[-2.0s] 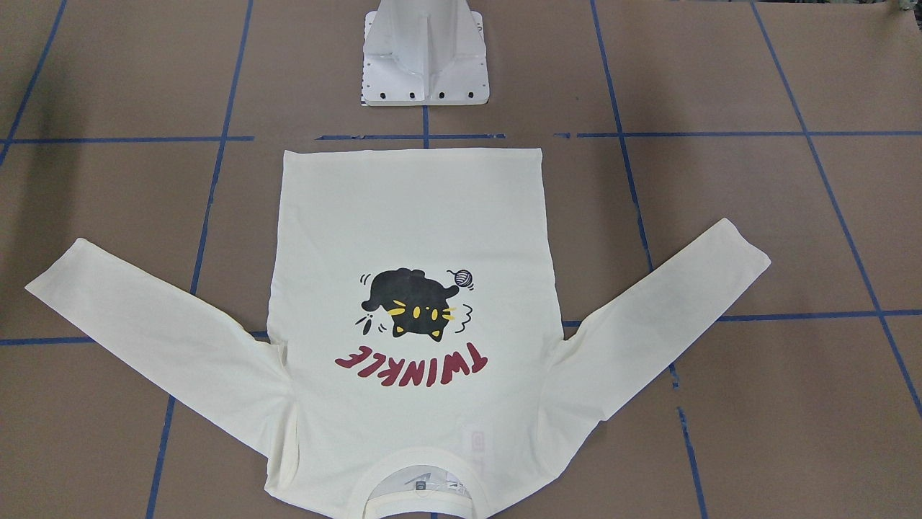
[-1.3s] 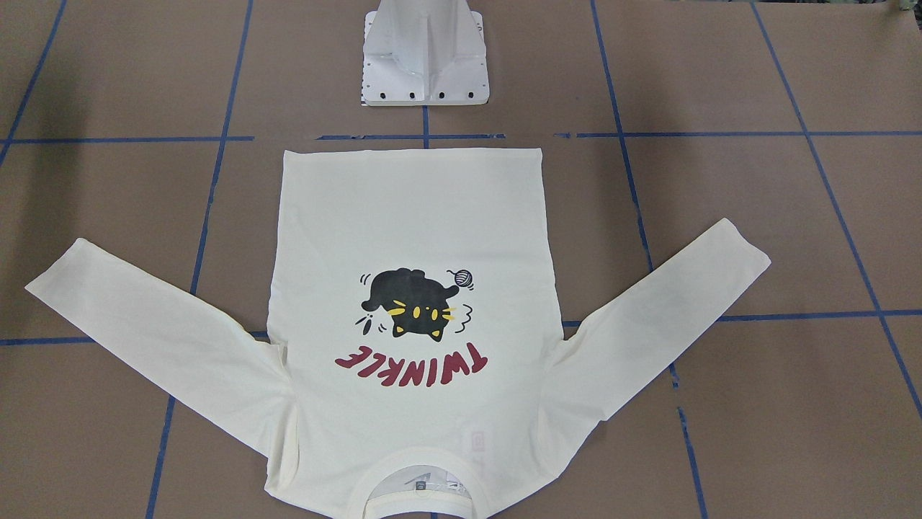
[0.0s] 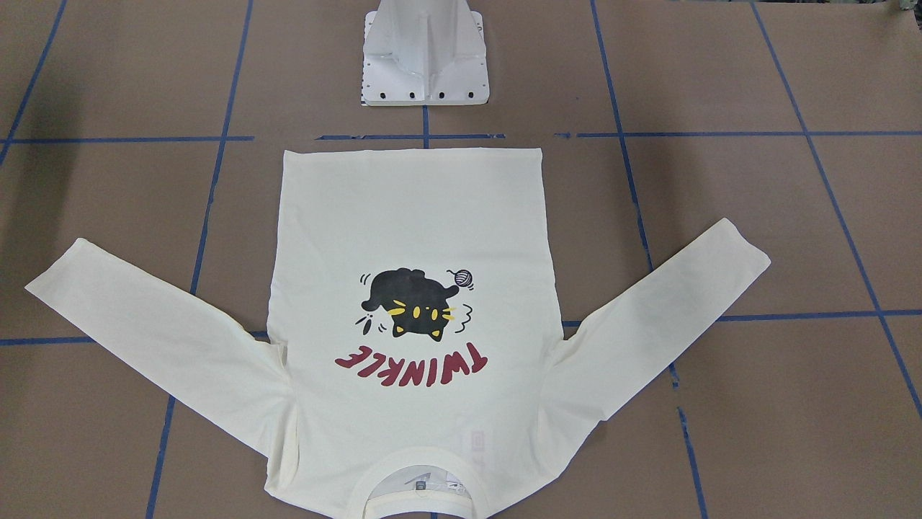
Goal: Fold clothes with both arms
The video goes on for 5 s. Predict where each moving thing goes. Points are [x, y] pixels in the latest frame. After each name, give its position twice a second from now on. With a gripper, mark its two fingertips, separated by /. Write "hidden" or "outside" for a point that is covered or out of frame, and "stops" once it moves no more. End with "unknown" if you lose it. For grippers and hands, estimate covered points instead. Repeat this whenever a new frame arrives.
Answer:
cream long-sleeve shirt with cat print: [413, 336] [413, 336] [413, 336] [413, 336] [413, 336] [413, 336] [413, 336] [413, 336] [419, 336] [427, 337] [438, 337]
robot's right gripper: outside outside [25, 268]/outside [41, 278]/[2, 281] [49, 291]/[13, 293] [51, 293]/[18, 295] [47, 294]/[30, 296] [47, 294]/[46, 294] [75, 301]/[75, 301] [132, 324]/[131, 324] [256, 345]/[255, 345]

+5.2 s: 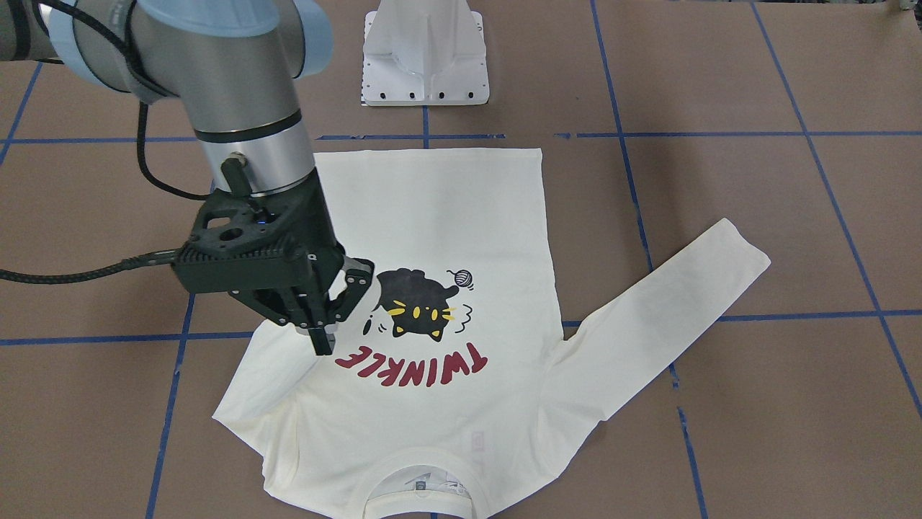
robot's left gripper: outside outside outside outside outside outside/[905, 193] [869, 235]/[812, 208] [773, 229]/[726, 205] [748, 226]/[706, 206] [745, 226]/[715, 213] [745, 227]/[716, 215]
robot's right gripper: [323, 350]/[322, 350] [455, 350]/[454, 350] [513, 344]/[512, 344] [551, 338]/[528, 334] [549, 325]/[481, 310] [425, 327]/[347, 322] [198, 299]/[115, 316] [30, 276]/outside [1, 261]/outside stops

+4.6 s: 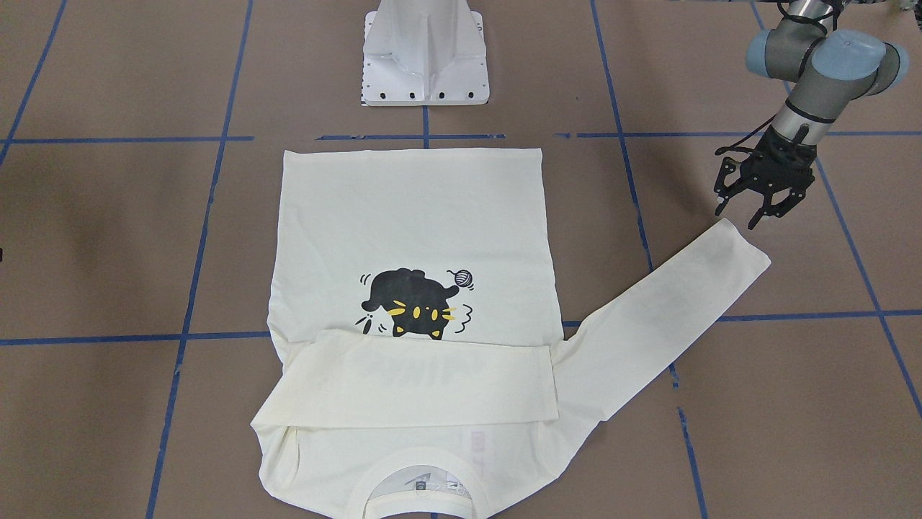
cream long-sleeve shirt with cat print: [448, 336] [448, 336] [448, 336] [448, 336] [443, 337] [438, 338] [433, 339] [426, 338] [421, 337] stops
robot's left gripper: [747, 227]/[716, 214] [743, 228]/[717, 217] [739, 229]/[714, 218] [731, 227]/[721, 223] [724, 231]/[723, 231] [711, 266]/[710, 266] [641, 309]/[641, 309] [496, 353]/[495, 352] [387, 328]/[386, 328] [326, 300]/[326, 300] [314, 301]/[299, 293]

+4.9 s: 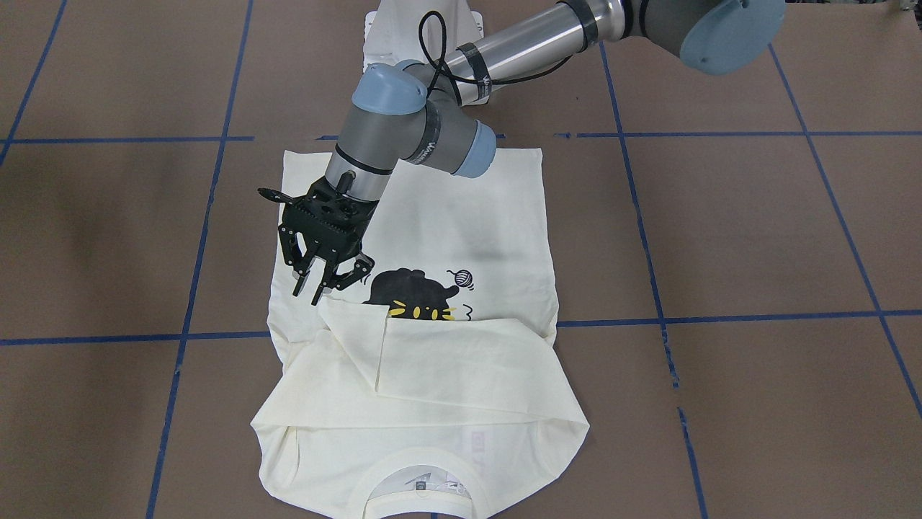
robot's left gripper: [314, 300]/[303, 295] [357, 301]/[304, 278] [507, 281]/[451, 255] [638, 255]/[580, 226] [671, 251]/[613, 219] stops
robot's right gripper: outside [9, 258]/outside [138, 263]/[64, 292] [288, 265]/[221, 284] [376, 294]/[318, 306] [404, 314]/[357, 320] [405, 318]/[367, 323] [399, 317]/[366, 322] [393, 317]/[366, 320] [393, 314]/[369, 317] [382, 314]/[379, 314]

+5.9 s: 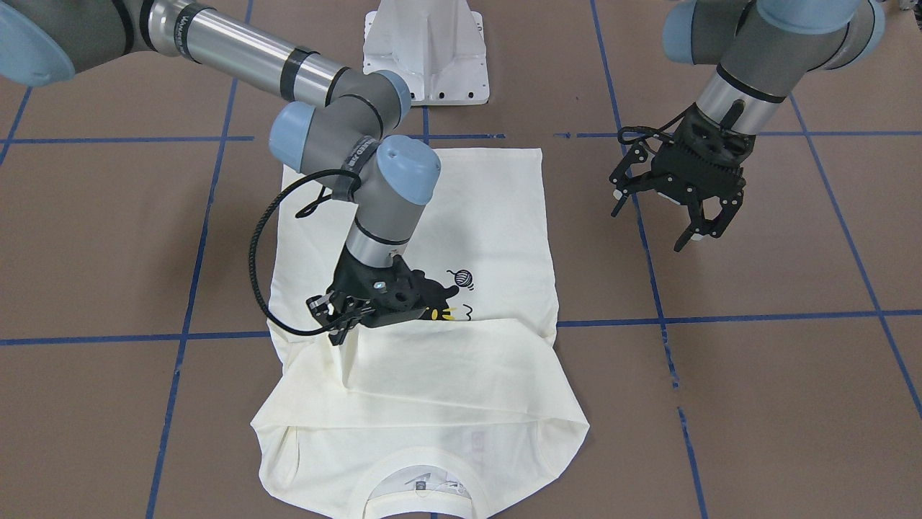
robot's left gripper: [673, 245]/[616, 214] [673, 244]/[616, 212] [672, 243]/[615, 212] [666, 237]/[608, 209] [621, 198]/[567, 176] [566, 175]/[527, 166] [549, 163]/[526, 163] [548, 163]/[528, 165] [547, 159]/[527, 160] [542, 154]/[523, 155] [541, 153]/[523, 154]
robot's right gripper: [308, 356]/[307, 356] [282, 370]/[281, 370] [311, 372]/[274, 382] [332, 311]/[270, 320] [314, 227]/[265, 231] [294, 168]/[257, 167] [295, 163]/[265, 156] [304, 160]/[273, 153] stops

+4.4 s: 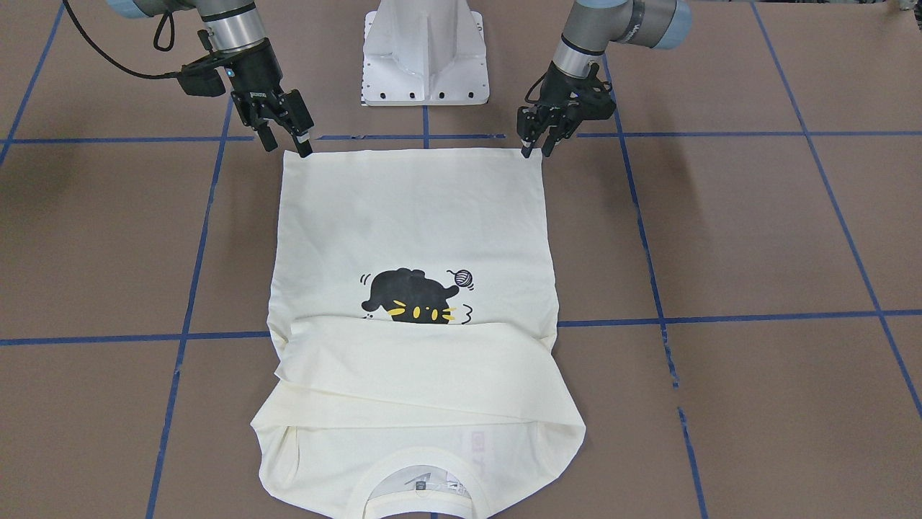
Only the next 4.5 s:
robot's left gripper: [544, 155]/[524, 156] [541, 153]/[523, 154] [541, 152]/[524, 153] [542, 152]/[524, 153] [536, 153]/[526, 153] [531, 151]/[531, 151] [522, 136]/[522, 136] stops

